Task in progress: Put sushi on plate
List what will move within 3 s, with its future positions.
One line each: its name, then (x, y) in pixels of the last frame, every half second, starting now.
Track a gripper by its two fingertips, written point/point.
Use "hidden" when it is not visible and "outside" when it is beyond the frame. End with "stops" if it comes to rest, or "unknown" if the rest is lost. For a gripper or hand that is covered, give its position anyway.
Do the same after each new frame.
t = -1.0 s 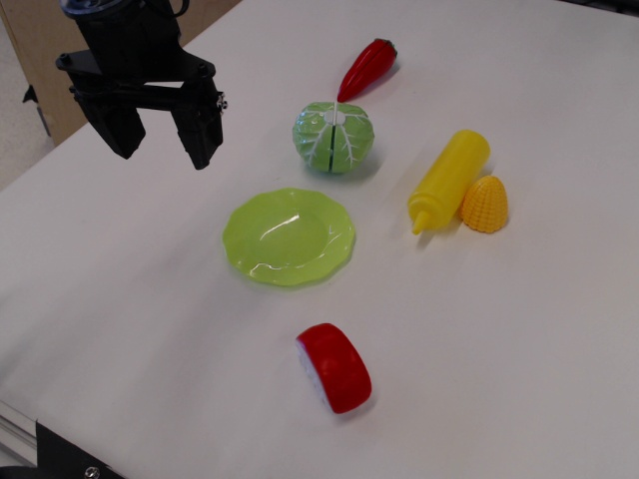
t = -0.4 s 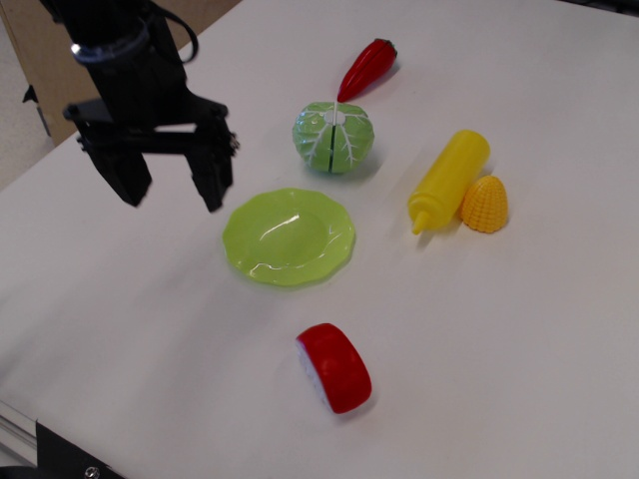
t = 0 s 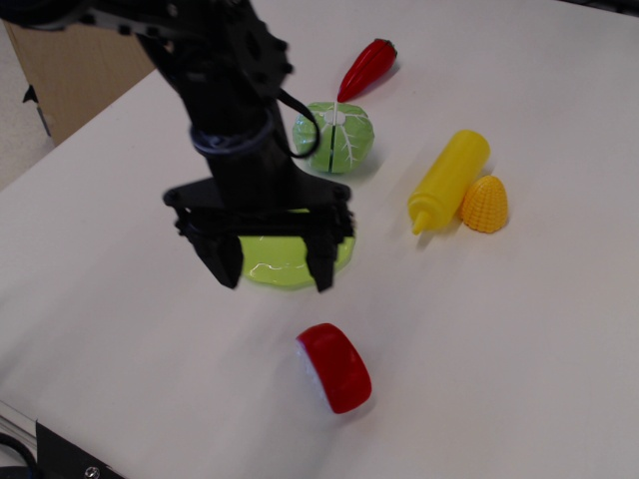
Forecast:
red and white toy sushi: (333, 368) (334, 368) (336, 369) (313, 296) (290, 224) (285, 207) (293, 222)
black robot gripper: (232, 287)/(323, 290) (298, 376)/(391, 383) (301, 397)/(375, 399) (283, 325)/(350, 322) (266, 253)/(326, 245) (259, 235)/(318, 225) (249, 243)/(327, 230)

